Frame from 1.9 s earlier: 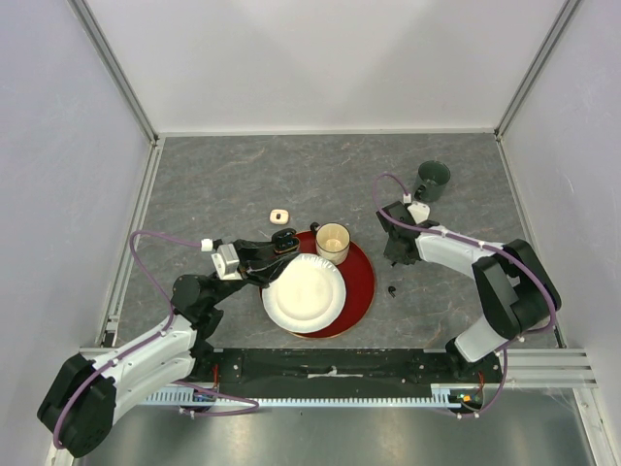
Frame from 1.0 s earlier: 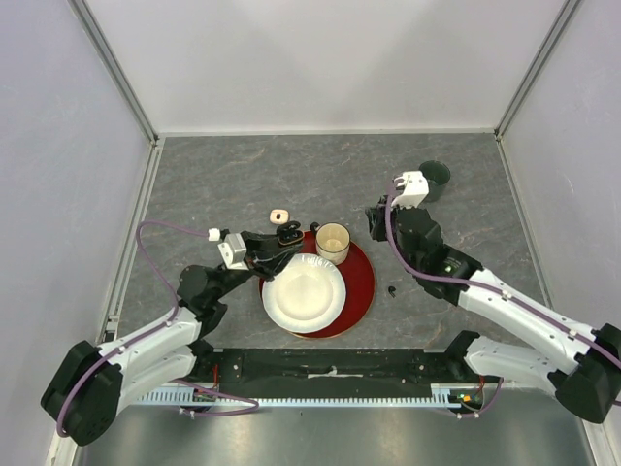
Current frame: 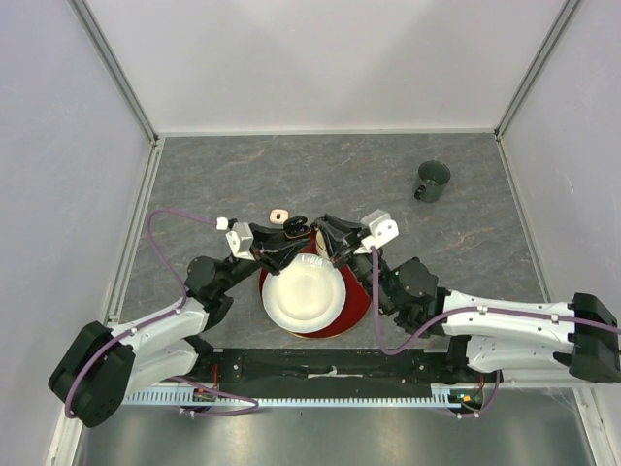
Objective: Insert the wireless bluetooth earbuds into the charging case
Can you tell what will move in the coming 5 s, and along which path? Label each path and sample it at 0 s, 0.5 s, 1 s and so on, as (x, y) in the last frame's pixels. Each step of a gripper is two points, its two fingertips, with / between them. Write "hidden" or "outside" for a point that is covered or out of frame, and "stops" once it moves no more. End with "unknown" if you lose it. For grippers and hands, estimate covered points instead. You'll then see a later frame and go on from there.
black earbud: (315, 224) (302, 228) (300, 231) (300, 233) (300, 234) (300, 236) (299, 237) stops
robot's right gripper: (318, 218)/(322, 215) (303, 224)/(308, 221) (302, 225)/(306, 222) (301, 227)/(305, 223) (300, 230)/(304, 227) (299, 231)/(303, 228) (299, 233)/(303, 229) (300, 232)/(304, 229) (299, 234)/(302, 230) (296, 238)/(303, 229) (297, 239)/(325, 215)

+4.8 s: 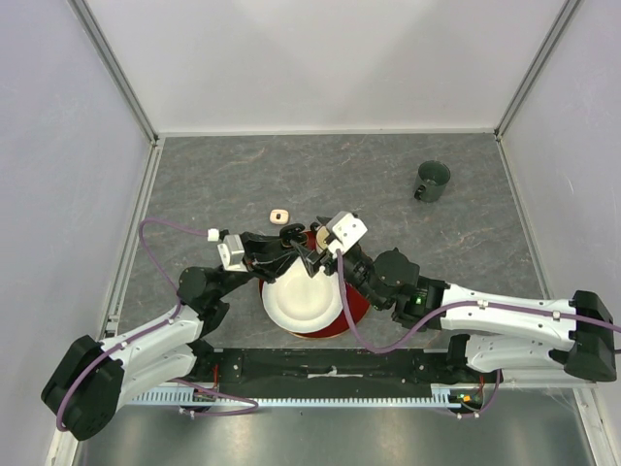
black charging case: (292, 235) (291, 235) (286, 228) (280, 209) (272, 240) (272, 244) (276, 244) stops
black earbud: (295, 238) (294, 238) (289, 231) (283, 212) (275, 243) (274, 246) (279, 246) stops
robot's left gripper: (303, 238)/(307, 245) (302, 237)/(305, 244) (298, 230)/(301, 237) (291, 203)/(296, 210) (285, 240)/(288, 249) (285, 246)/(288, 254) (288, 245)/(291, 253) stops
robot's right gripper: (291, 241)/(315, 218) (331, 214)/(366, 199) (388, 195)/(422, 207) (387, 236)/(418, 249) (397, 277)/(419, 285) (385, 277)/(409, 282) (385, 278)/(409, 281) (387, 283)/(403, 283) (386, 286)/(398, 287) stops

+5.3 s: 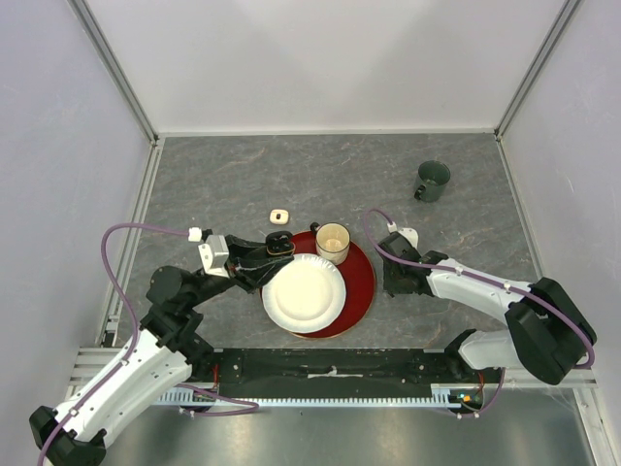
black charging case: (279, 244) (280, 242) (280, 241) (286, 233) (289, 230) (291, 230) (293, 230) (294, 230) (294, 229) stops
black earbud: (282, 246) (283, 244) (283, 243) (289, 235) (292, 232) (294, 232) hidden hidden hidden hidden hidden
black earbud: (391, 291) (387, 267) (384, 242) (372, 206) (329, 207) (301, 217) (289, 223) stops
robot's left gripper: (290, 247)/(294, 254) (290, 247)/(294, 254) (291, 245)/(294, 253) (296, 236)/(299, 243) (300, 232)/(303, 239) (302, 234)/(306, 241) (306, 233)/(309, 240) (306, 232)/(310, 239) (306, 231)/(310, 238) (306, 229)/(310, 236) (305, 226)/(309, 233)
robot's right gripper: (387, 287)/(395, 287) (391, 288)/(395, 289) (386, 240)/(390, 241) (378, 194)/(380, 195) (334, 199)/(335, 198) (298, 210)/(300, 209) (289, 219)/(292, 217) stops

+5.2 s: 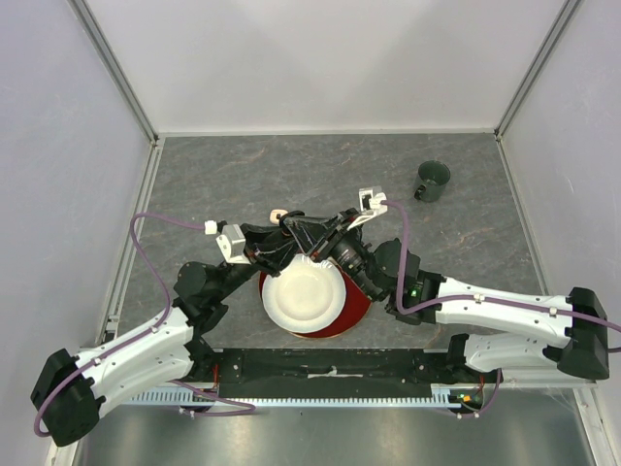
black charging case: (292, 224) (292, 223) (293, 224) (289, 224) (285, 226) (280, 227) (286, 234) (304, 248) (312, 255) (313, 253) (282, 211)
black earbud: hidden hidden hidden hidden hidden (281, 230) (289, 237) (306, 249) hidden hidden hidden
black earbud: (286, 226) (287, 227) (288, 228) (285, 229) (281, 231) (276, 232) (281, 239) (298, 251) hidden hidden hidden
robot's left gripper: (305, 226)/(309, 232) (304, 225)/(309, 231) (305, 226)/(309, 232) (303, 225)/(308, 231) (299, 224)/(304, 230) (289, 227)/(293, 234) (297, 236)/(301, 243) (312, 253)/(315, 260) (320, 258)/(322, 265) (321, 256)/(323, 262) (295, 221)/(300, 225)
robot's right gripper: (287, 219)/(291, 218) (288, 222)/(292, 221) (289, 224)/(294, 222) (286, 226)/(299, 223) (286, 229)/(301, 222) (311, 225)/(331, 219) (320, 212)/(354, 210) (317, 203)/(350, 204) (301, 228)/(331, 226) (306, 235)/(335, 233) (349, 218)/(378, 224)

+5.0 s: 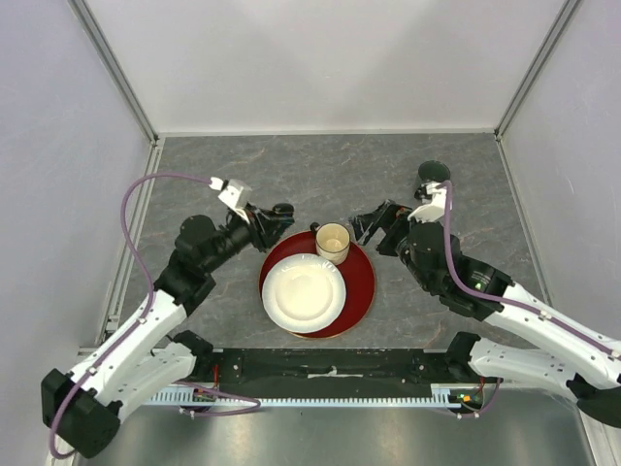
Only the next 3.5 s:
black charging case: (282, 211) (262, 209) (261, 217) (260, 226) stops
robot's left gripper: (288, 215)/(293, 218) (269, 213)/(272, 212) (267, 219)/(270, 216) (268, 228)/(270, 224) (267, 234)/(272, 226) (266, 238)/(274, 225) (250, 237)/(263, 226) (222, 226)/(243, 220)
robot's right gripper: (352, 217)/(381, 223) (352, 224)/(382, 231) (357, 226)/(387, 231) (361, 231)/(391, 236) (358, 232)/(390, 236) (359, 232)/(390, 236) (364, 229)/(396, 235) (404, 215)/(432, 229)

